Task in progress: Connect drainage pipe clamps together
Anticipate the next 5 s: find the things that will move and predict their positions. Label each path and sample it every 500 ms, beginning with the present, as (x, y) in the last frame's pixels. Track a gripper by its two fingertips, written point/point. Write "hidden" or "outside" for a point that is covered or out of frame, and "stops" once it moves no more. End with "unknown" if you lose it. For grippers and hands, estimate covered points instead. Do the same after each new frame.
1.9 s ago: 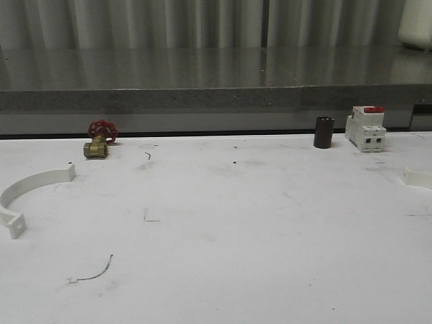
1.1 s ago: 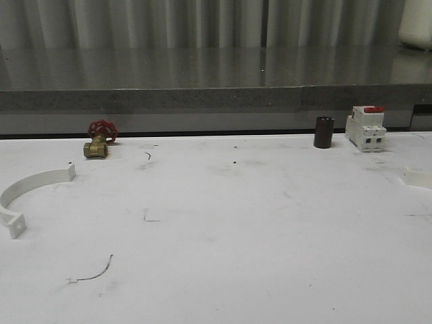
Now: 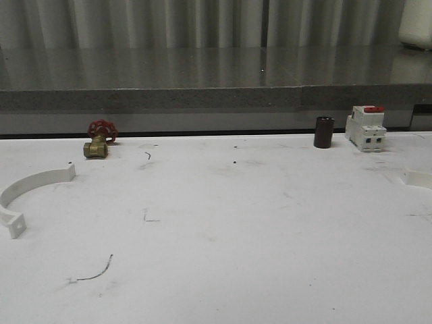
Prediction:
white half-ring pipe clamp: (32, 199) (32, 199) (32, 199) (32, 199) (32, 199) (32, 199) (31, 198) (109, 171) (191, 141) (221, 163) (230, 191)
robot's left gripper: outside outside outside outside outside/(9, 195) outside/(21, 199) outside/(10, 202) (14, 190)/(25, 191) (158, 131)/(169, 133) (194, 163)/(205, 163) (203, 192)/(214, 193)

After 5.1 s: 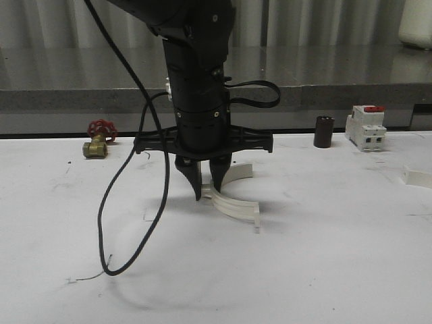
robot's left gripper: (203, 192)/(214, 193) (198, 192)/(219, 193) (196, 157)/(219, 161) (131, 36)/(154, 42) outside outside stops

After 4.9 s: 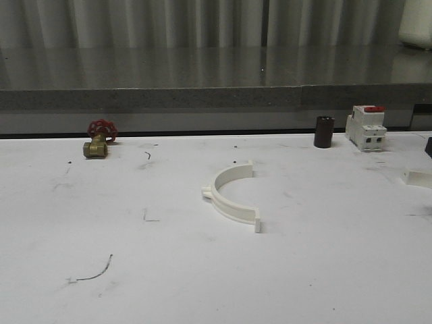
white half-ring pipe clamp: (429, 189) (430, 171) (387, 173) (343, 174) (299, 175) (291, 185) (283, 195) stops
robot's right gripper: outside outside outside (374, 132)/(396, 134) (313, 176)/(332, 177) (299, 187)/(317, 189) (296, 196)/(314, 198) (295, 195)/(312, 197) (291, 193)/(314, 196) (293, 166)/(319, 168) (393, 42)/(424, 39)

